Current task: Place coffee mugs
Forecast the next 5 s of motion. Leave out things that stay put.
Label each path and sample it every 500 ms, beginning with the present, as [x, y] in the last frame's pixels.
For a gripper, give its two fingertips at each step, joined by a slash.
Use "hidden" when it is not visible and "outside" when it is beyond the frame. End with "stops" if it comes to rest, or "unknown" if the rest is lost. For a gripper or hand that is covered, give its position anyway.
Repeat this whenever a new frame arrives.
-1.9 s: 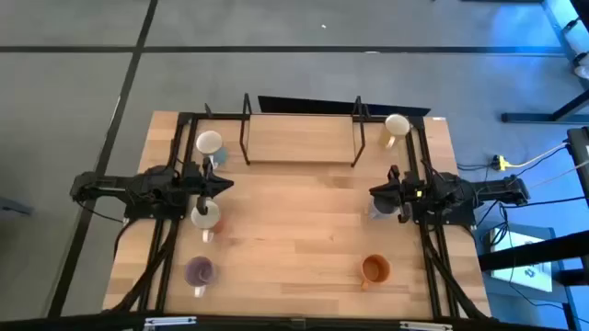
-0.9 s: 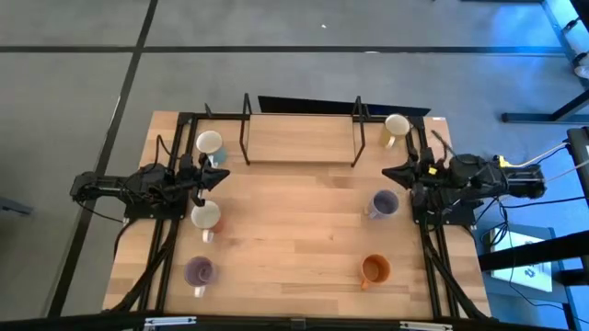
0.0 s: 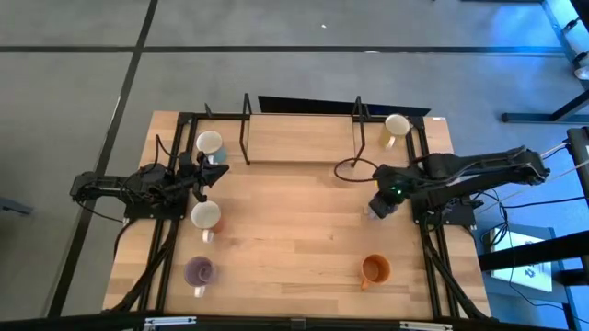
lavender mug: [382, 205] [382, 205] [382, 205] [379, 201] [357, 181] [341, 166] hidden hidden [342, 120] stops
robot's right gripper: [375, 206]/[377, 203] [370, 209]/[380, 200] [369, 209]/[374, 204] [371, 208]/[372, 208] [351, 195]/[351, 195] [338, 158]/[338, 158] [337, 135]/[337, 135] [339, 129]/[339, 129] stops

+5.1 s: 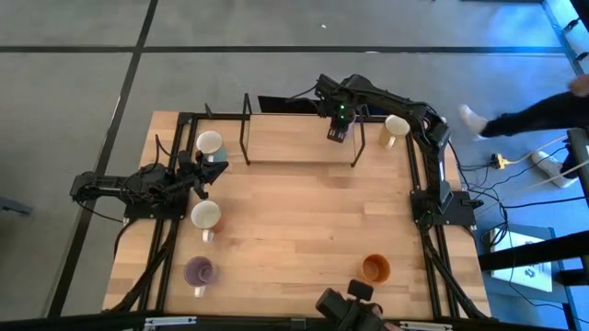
orange mug: [375, 270] [375, 270] [375, 270] [375, 270] [375, 270] [375, 270] [375, 270] [375, 266] [375, 259] [358, 228] [339, 178]
robot's right gripper: [339, 129]/[341, 124] [333, 124]/[336, 117] [336, 153]/[336, 144] [358, 194]/[359, 185] [382, 235]/[384, 226] [381, 257]/[383, 249] [378, 258]/[380, 250] [376, 258]/[378, 253] [376, 256]/[376, 255] [361, 215]/[361, 214] [345, 162]/[345, 162]

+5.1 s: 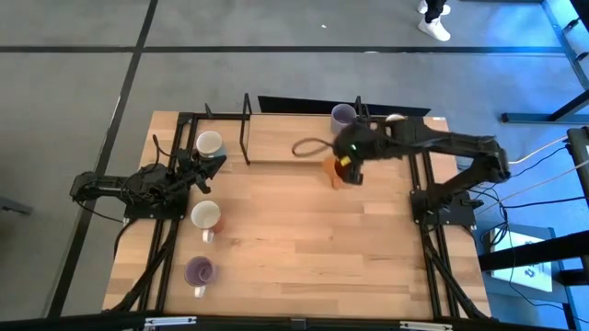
orange mug: [336, 168] [332, 142] [340, 147] [342, 149] [342, 148] stops
robot's left gripper: [226, 157]/[226, 157] [226, 156]/[226, 156] [226, 155]/[226, 156] [226, 155]/[226, 156] [226, 155]/[226, 156] [226, 155]/[226, 156] [226, 155]/[226, 156] [226, 155]/[226, 156] [224, 152]/[225, 154] [216, 134]/[221, 140] [214, 125]/[221, 129]
robot's right gripper: [340, 153]/[341, 153] [332, 130]/[332, 130] [338, 139]/[338, 138] [340, 141]/[340, 140] [340, 137]/[340, 136] [340, 138]/[340, 136] [343, 136]/[342, 129] [338, 124]/[338, 117] [331, 144]/[331, 136] [344, 174]/[345, 166] [351, 181]/[352, 173]

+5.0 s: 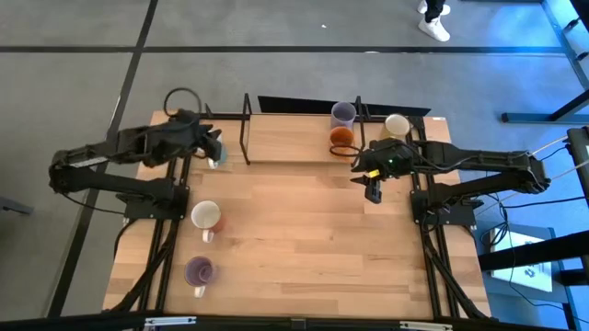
blue and white mug: [212, 148] [212, 148] [212, 148] [212, 148] [212, 148] [212, 146] [211, 137] [227, 121] [261, 105] [288, 104] [302, 109]
robot's left gripper: [214, 125]/[221, 129] [209, 132]/[216, 135] [201, 128]/[207, 132] [203, 131]/[209, 136] [205, 134]/[210, 139] [208, 136]/[209, 137] [201, 128]/[202, 129] [209, 103]/[210, 104] [252, 92]/[252, 93] [276, 83]/[277, 84] [291, 96]/[291, 97]
robot's right gripper: [351, 181]/[352, 173] [351, 178]/[352, 171] [350, 175]/[353, 167] [353, 176]/[355, 169] [353, 176]/[355, 168] [353, 176]/[355, 168] [353, 176]/[355, 168] [353, 176]/[355, 168] [353, 176]/[355, 168] [355, 176]/[357, 168] [361, 178]/[364, 171]

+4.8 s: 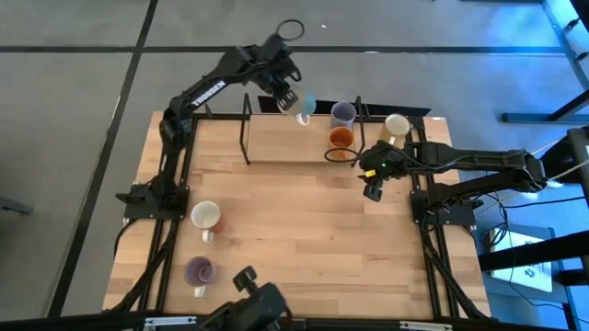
blue and white mug: [300, 105] [305, 114] [305, 121] [304, 123] [306, 121] [310, 119] [313, 120] [313, 120] [313, 120] [315, 119] [318, 117]
robot's left gripper: [287, 91]/[287, 92] [294, 106]/[295, 106] [294, 113]/[295, 113] [295, 112]/[297, 114] [302, 109]/[303, 111] [304, 105]/[308, 109] [303, 107]/[307, 111] [306, 99]/[309, 103] [291, 117]/[294, 122] [299, 116]/[302, 120] [302, 112]/[305, 117]

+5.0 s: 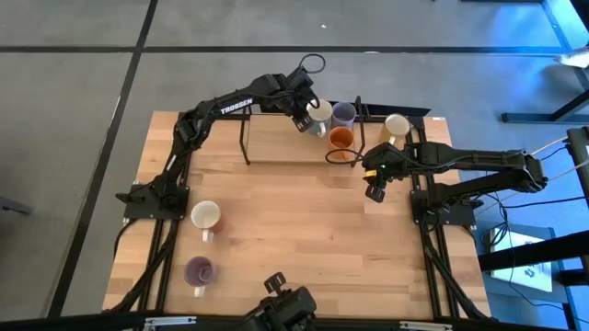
yellow and white mug: [395, 130] [395, 130] [395, 130] [395, 130] [395, 130] [395, 130] [396, 129] [402, 117] [387, 102] [348, 114] [327, 138]
robot's left gripper: [302, 112]/[305, 117] [298, 107]/[300, 113] [268, 123]/[270, 130] [246, 116]/[249, 122] [248, 118]/[249, 125] [247, 118]/[249, 125] [247, 118]/[249, 125] [247, 118]/[249, 125] [247, 118]/[249, 125] [244, 122]/[246, 128] [233, 122]/[236, 129]
robot's right gripper: [364, 179]/[366, 172] [364, 158]/[368, 151] [379, 115]/[389, 109] [385, 121]/[397, 118] [380, 128]/[389, 125] [380, 131]/[389, 128] [386, 130]/[386, 130] [393, 121]/[393, 121] [387, 100]/[387, 100] [355, 116]/[355, 116] [320, 144]/[320, 144]

